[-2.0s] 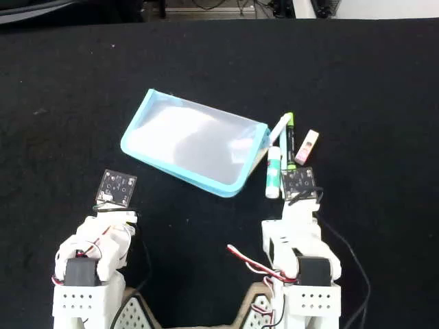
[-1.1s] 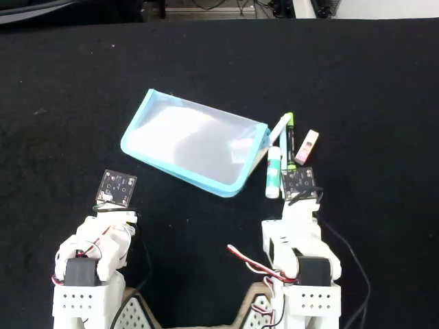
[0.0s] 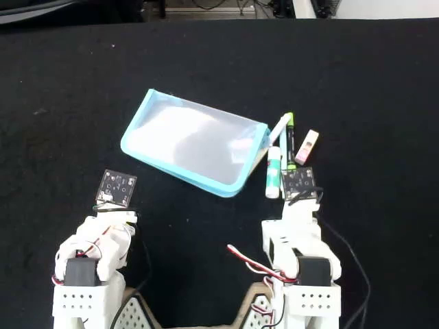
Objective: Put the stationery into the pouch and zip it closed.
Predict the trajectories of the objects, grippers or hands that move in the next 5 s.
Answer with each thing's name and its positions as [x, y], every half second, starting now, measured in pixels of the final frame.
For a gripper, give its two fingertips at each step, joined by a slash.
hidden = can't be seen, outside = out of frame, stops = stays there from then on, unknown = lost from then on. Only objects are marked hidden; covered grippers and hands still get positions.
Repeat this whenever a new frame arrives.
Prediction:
clear pouch with blue trim: [195, 143] [195, 143] [195, 143] [195, 143] [195, 143] [195, 143] [195, 143] [195, 143] [195, 143] [193, 143] [183, 143]
left gripper: [115, 221]/[122, 222] [115, 221]/[122, 222] [115, 221]/[122, 222] [115, 221]/[122, 222] [115, 221]/[122, 222] [115, 221]/[122, 222] [89, 169]/[96, 169] [60, 127]/[67, 125] [96, 151]/[106, 147] [107, 163]/[121, 156] [107, 164]/[120, 156]
right gripper: [288, 215]/[296, 215] [288, 215]/[296, 215] [288, 215]/[296, 215] [288, 215]/[296, 215] [288, 215]/[296, 215] [288, 215]/[296, 215] [289, 172]/[299, 172] [288, 144]/[300, 143] [261, 143]/[272, 140] [255, 134]/[268, 131] [249, 136]/[263, 133]

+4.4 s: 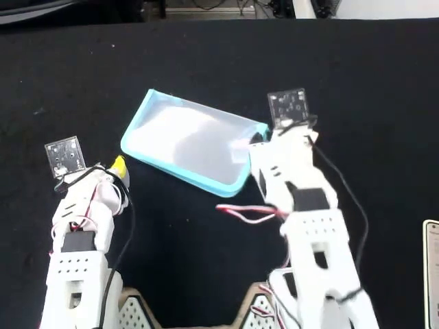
clear pouch with blue trim: [195, 143] [185, 143] [175, 143] [167, 143] [167, 143] [163, 140] [159, 141] [159, 141] [158, 139] [159, 137] [161, 136]
right gripper: [257, 133]/[270, 130] [250, 136]/[264, 132] [244, 138]/[258, 134] [238, 142]/[253, 137] [233, 149]/[248, 141] [229, 147]/[244, 137] [231, 141]/[247, 133] [225, 148]/[240, 138] [221, 149]/[234, 140] [225, 151]/[236, 143] [233, 164]/[247, 154]

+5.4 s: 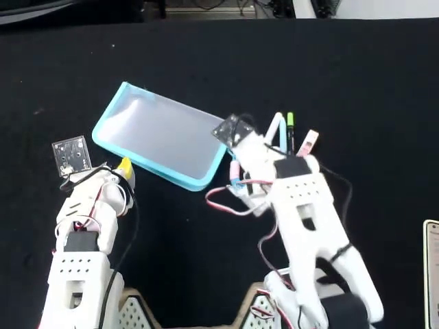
clear pouch with blue trim: [163, 136] [163, 136] [163, 136] [166, 140] [169, 143] [169, 143] [169, 143] [169, 143] [163, 143] [138, 135] [121, 127]
left gripper: [113, 164]/[127, 158] [113, 164]/[127, 158] [113, 164]/[127, 158] [113, 164]/[127, 157] [113, 164]/[127, 157] [113, 164]/[127, 157] [113, 164]/[127, 157] [113, 164]/[127, 157] [116, 160]/[133, 155] [132, 157]/[152, 156] [145, 159]/[164, 161]
right gripper: [236, 166]/[252, 156] [229, 149]/[248, 142] [230, 155]/[248, 147] [234, 160]/[251, 152] [235, 161]/[251, 153] [228, 162]/[245, 152] [222, 168]/[238, 157] [228, 164]/[238, 157] [218, 153]/[224, 149] [184, 144]/[189, 140] [163, 143]/[168, 138]

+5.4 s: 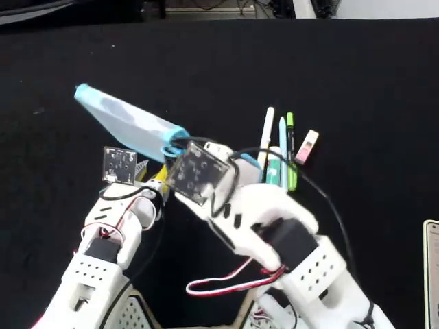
clear pouch with blue trim: [137, 129] [137, 129] [140, 125] [143, 122] [150, 136] [150, 149] [143, 151] [143, 148] [145, 146] stops
left gripper: [148, 160]/[167, 164] [114, 157]/[133, 154] [125, 159]/[145, 157] [137, 161]/[157, 160] [149, 157]/[169, 161] [114, 168]/[135, 171] [88, 178]/[108, 180] [95, 176]/[116, 178] [111, 181]/[131, 185] [130, 202]/[150, 210] [145, 199]/[164, 206]
right gripper: [166, 149]/[171, 144] [158, 157]/[163, 151] [158, 151]/[165, 146] [159, 146]/[166, 140] [155, 154]/[161, 148] [146, 181]/[152, 174] [141, 204]/[147, 197] [151, 211]/[157, 205] [159, 212]/[165, 205] stops

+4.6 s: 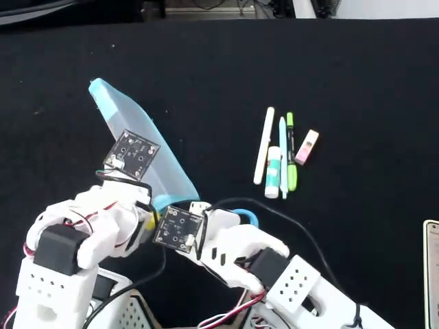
clear pouch with blue trim: [144, 147] [145, 144] [144, 143] [137, 133] [143, 130] [143, 131] [142, 131] stops
left gripper: [137, 205]/[158, 213] [146, 198]/[166, 205] [150, 196]/[168, 202] [138, 181]/[147, 183] [133, 176]/[139, 177] [123, 174]/[129, 175] stops
right gripper: [160, 212]/[165, 206] [162, 211]/[168, 204] [163, 210]/[169, 204] [174, 196]/[180, 189] [175, 202]/[181, 190] [171, 204]/[178, 188] [162, 212]/[172, 190] [159, 215]/[170, 192] [158, 212]/[170, 191] [158, 206]/[170, 187] [158, 200]/[171, 184]

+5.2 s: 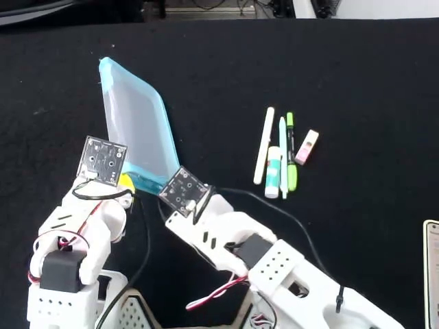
clear pouch with blue trim: [139, 129] [137, 129] [136, 129] [136, 128] [149, 132] [147, 136] [147, 137] [149, 132] [154, 124] [151, 123] [152, 126]
left gripper: [120, 173]/[126, 173] [120, 173]/[126, 174] [120, 173]/[126, 174] [119, 170]/[125, 171] [112, 164]/[119, 165] [102, 159]/[108, 161] [106, 154]/[112, 156] [107, 147]/[113, 148] [111, 138]/[117, 139] [109, 138]/[115, 140] [112, 146]/[118, 147]
right gripper: [158, 198]/[171, 183] [155, 197]/[164, 187] [154, 194]/[160, 188] [168, 180]/[174, 174] [191, 162]/[199, 154] [188, 150]/[197, 140] [183, 143]/[192, 135] [204, 131]/[213, 126] [217, 132]/[227, 126] [241, 134]/[263, 124] [270, 129]/[292, 127]

